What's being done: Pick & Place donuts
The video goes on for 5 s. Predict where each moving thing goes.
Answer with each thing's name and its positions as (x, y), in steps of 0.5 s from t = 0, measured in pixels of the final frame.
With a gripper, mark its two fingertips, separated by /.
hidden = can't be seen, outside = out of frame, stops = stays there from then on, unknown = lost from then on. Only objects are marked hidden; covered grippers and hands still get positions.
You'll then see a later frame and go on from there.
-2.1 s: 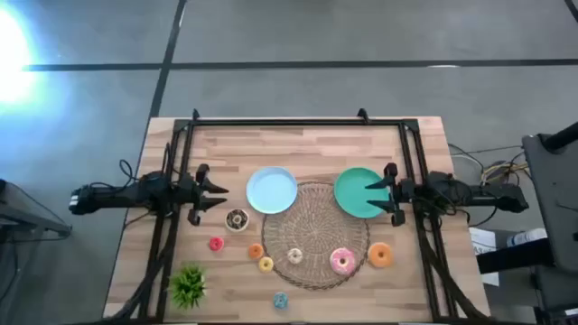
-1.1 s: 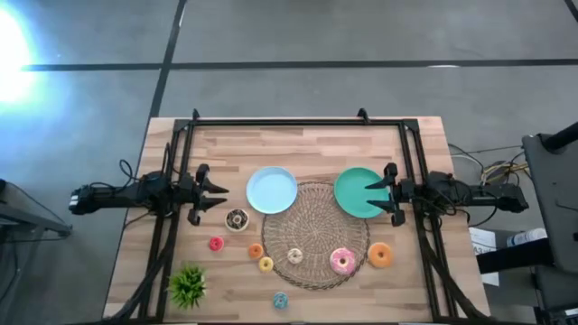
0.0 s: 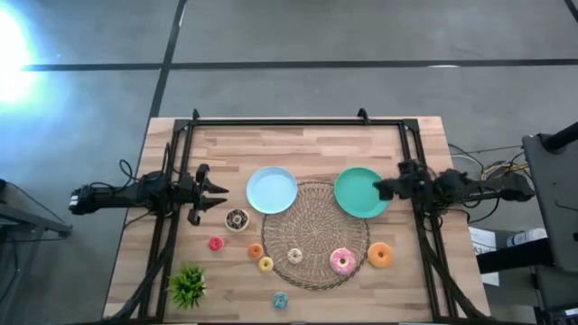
large donut with pale drizzled icing: (380, 255) (380, 255) (380, 255) hidden hidden hidden hidden hidden (371, 237) (361, 195) (345, 180)
robot's left gripper: (228, 193)/(227, 199) (228, 193)/(227, 199) (228, 193)/(227, 199) (228, 193)/(227, 199) (228, 193)/(227, 199) (228, 193)/(227, 199) (228, 193)/(227, 199) (228, 193)/(227, 199) (229, 194)/(228, 200) (222, 179)/(220, 183) (229, 164)/(228, 162)
robot's right gripper: (379, 183)/(371, 186) (379, 236)/(384, 230) (385, 267)/(384, 255) (380, 272)/(379, 260) (382, 275)/(383, 263) (380, 274)/(380, 255) (381, 275)/(381, 259) (375, 270)/(378, 259) (363, 242)/(364, 242) (358, 192)/(357, 192) (340, 176)/(340, 176)

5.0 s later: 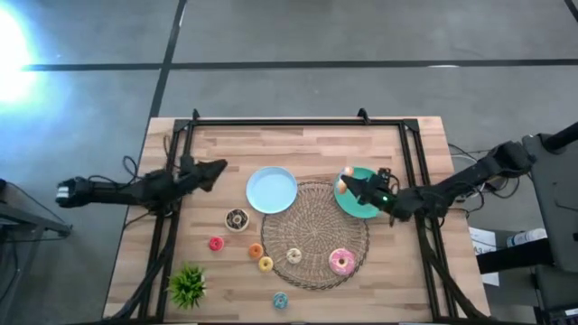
large donut with pale drizzled icing: (345, 180) (343, 172) (341, 165) (340, 161) (340, 162) (343, 167) (349, 182) (350, 190) (346, 192) stops
robot's left gripper: (229, 164)/(228, 162) (279, 157)/(282, 160) (316, 174)/(319, 180) (324, 164)/(329, 171) (329, 161)/(336, 170) (334, 163)/(336, 166) (341, 183)/(341, 183) (347, 187)/(347, 189) (345, 186)/(342, 195) (318, 197)/(316, 207) (284, 195)/(284, 205)
robot's right gripper: (340, 176)/(340, 176) (329, 164)/(329, 164) (337, 156)/(337, 157) (338, 155)/(338, 156) (337, 156)/(337, 158) (339, 164)/(341, 165) (373, 167)/(380, 167) (374, 166)/(382, 165) (375, 167)/(383, 166) (365, 219)/(371, 210) (350, 255)/(355, 242)

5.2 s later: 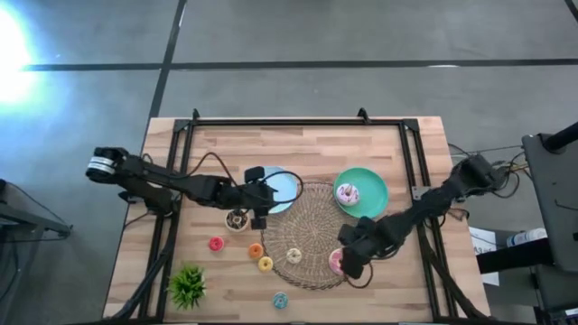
large pink donut: (341, 262) (353, 235) (364, 208) (375, 181) hidden hidden hidden hidden (373, 183) stops
large chocolate donut: (237, 219) (237, 219) (237, 219) (237, 219) hidden hidden (237, 219) hidden (290, 207) (331, 197) (368, 197)
robot's left gripper: (278, 191)/(279, 201) (276, 190)/(277, 200) (277, 185)/(279, 195) (278, 183)/(280, 193) (277, 183)/(280, 192) (272, 205)/(272, 215) (242, 222)/(242, 232) (240, 223)/(241, 232) (265, 225)/(265, 225) (332, 200)/(332, 200) (367, 202)/(367, 202)
robot's right gripper: (344, 257)/(350, 244) (343, 257)/(346, 250) (365, 200)/(366, 199) (376, 180)/(379, 179) (373, 179)/(382, 175) (356, 184)/(362, 175) (339, 205)/(342, 194) (339, 205)/(342, 193) (357, 180)/(363, 170) (379, 172)/(386, 163) (398, 169)/(405, 161)

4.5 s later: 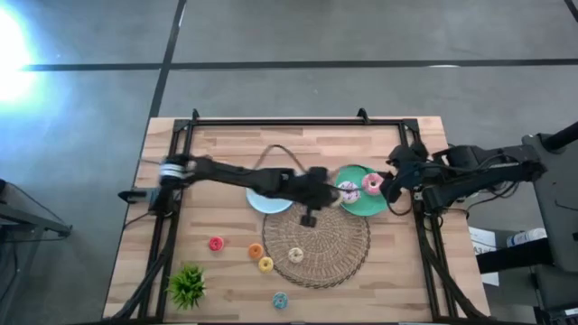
large donut with pale drizzled icing: (348, 192) hidden hidden hidden hidden hidden hidden hidden hidden hidden (323, 179)
large pink donut: (373, 183) (375, 184) (373, 183) (349, 178) (346, 176) hidden (346, 176) stops
large chocolate donut: (331, 197) (368, 197) (360, 201) hidden hidden hidden (340, 186) (340, 187) hidden hidden (335, 190)
green plate: (361, 190) (363, 190) (360, 189) (342, 184) (340, 181) stops
robot's left gripper: (332, 200)/(332, 200) (367, 202)/(367, 202) (357, 201)/(356, 206) (348, 195)/(347, 202) (344, 193)/(343, 200) (349, 186)/(349, 193) (347, 185)/(347, 193) (346, 186)/(346, 193) (346, 185)/(346, 192) (340, 182)/(341, 190) (325, 183)/(325, 190)
robot's right gripper: (379, 172)/(386, 163) (398, 169)/(405, 161) (397, 170)/(405, 162) (390, 174)/(397, 166) (385, 180)/(390, 178) (396, 169)/(400, 170) (366, 185)/(366, 186) (352, 183)/(352, 184) (345, 184)/(345, 184) stops

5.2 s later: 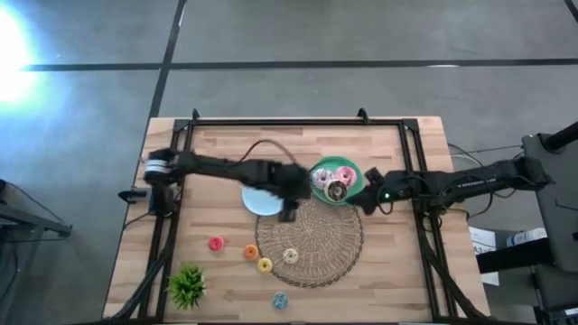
small red donut: (216, 244) (216, 244) hidden (216, 244) (216, 244) (225, 239) (249, 202) (256, 191) (258, 188) (259, 184) (260, 180)
robot's left gripper: (301, 194)/(300, 201) (256, 225)/(255, 232) (221, 237)/(220, 245) (217, 238)/(216, 245) (219, 240)/(219, 245) (227, 238)/(227, 238) (252, 202)/(252, 202) (261, 177)/(261, 177) (256, 174)/(257, 181) (258, 173)/(260, 180) (250, 191)/(251, 200)
robot's right gripper: (345, 201)/(346, 200) (340, 215)/(341, 206) (330, 217)/(330, 205) (335, 212)/(336, 201) (335, 212)/(336, 201) (338, 202)/(341, 191) (348, 189)/(353, 179) (348, 190)/(353, 181) stops

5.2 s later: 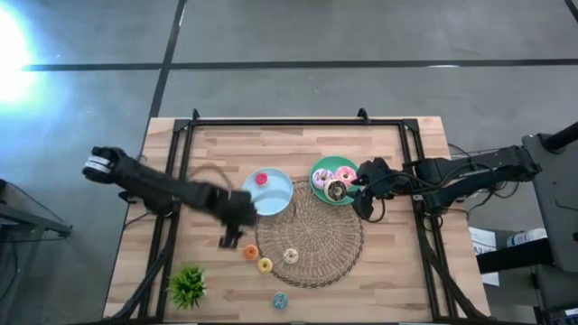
small orange donut: (251, 252) (251, 252) hidden hidden (272, 211) (279, 207) (280, 207) (283, 205) (282, 202) (276, 201) hidden
robot's left gripper: (251, 223)/(248, 232) (251, 254)/(247, 263) (251, 258)/(250, 263) (257, 241)/(257, 241) (272, 212)/(272, 212) (280, 206)/(280, 206) (281, 208)/(281, 208) (280, 203)/(280, 205) (255, 172)/(259, 179) (239, 167)/(244, 175) (235, 171)/(240, 179)
robot's right gripper: (346, 193)/(351, 184) (348, 195)/(352, 185) (348, 196)/(353, 187) (345, 198)/(350, 189) (317, 209)/(317, 197) (293, 212)/(290, 199) (286, 212)/(283, 199) (284, 207)/(283, 203) (284, 199)/(284, 199) (277, 201)/(277, 201) (280, 198)/(283, 192)

